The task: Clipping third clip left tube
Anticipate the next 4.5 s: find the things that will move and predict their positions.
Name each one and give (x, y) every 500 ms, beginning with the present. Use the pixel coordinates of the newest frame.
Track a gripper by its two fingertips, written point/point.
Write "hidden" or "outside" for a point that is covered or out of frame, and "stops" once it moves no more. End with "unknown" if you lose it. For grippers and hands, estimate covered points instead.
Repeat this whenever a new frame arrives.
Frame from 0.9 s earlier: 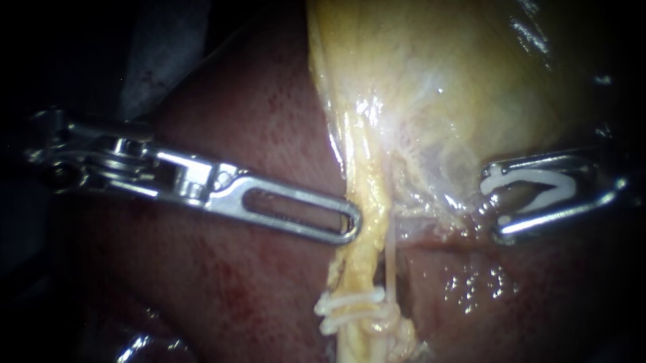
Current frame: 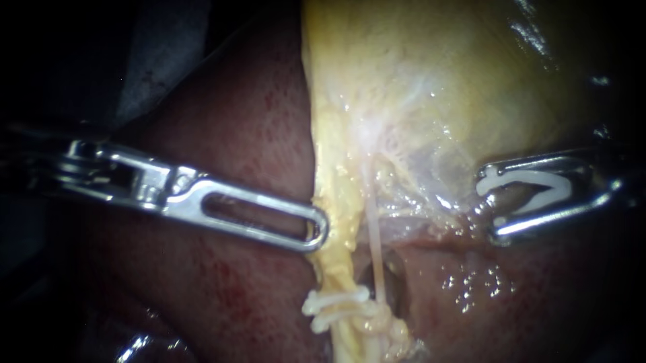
white surgical clip: (524, 197) (510, 200) (452, 225) (385, 262) (360, 267) (335, 272) (311, 276) (314, 268) (308, 261) (308, 259)
yellow tissue tube: (338, 260) (322, 260) stops
left gripper: (328, 231)/(326, 234) (308, 227)/(306, 230) stops
right gripper: (479, 173)/(493, 236) (465, 176)/(476, 242) (410, 204)/(416, 268) (349, 239)/(347, 302) (324, 245)/(324, 307) (299, 251)/(300, 311) (275, 257)/(277, 315) (279, 251)/(279, 305) (268, 258)/(272, 279) (268, 261)/(270, 277)

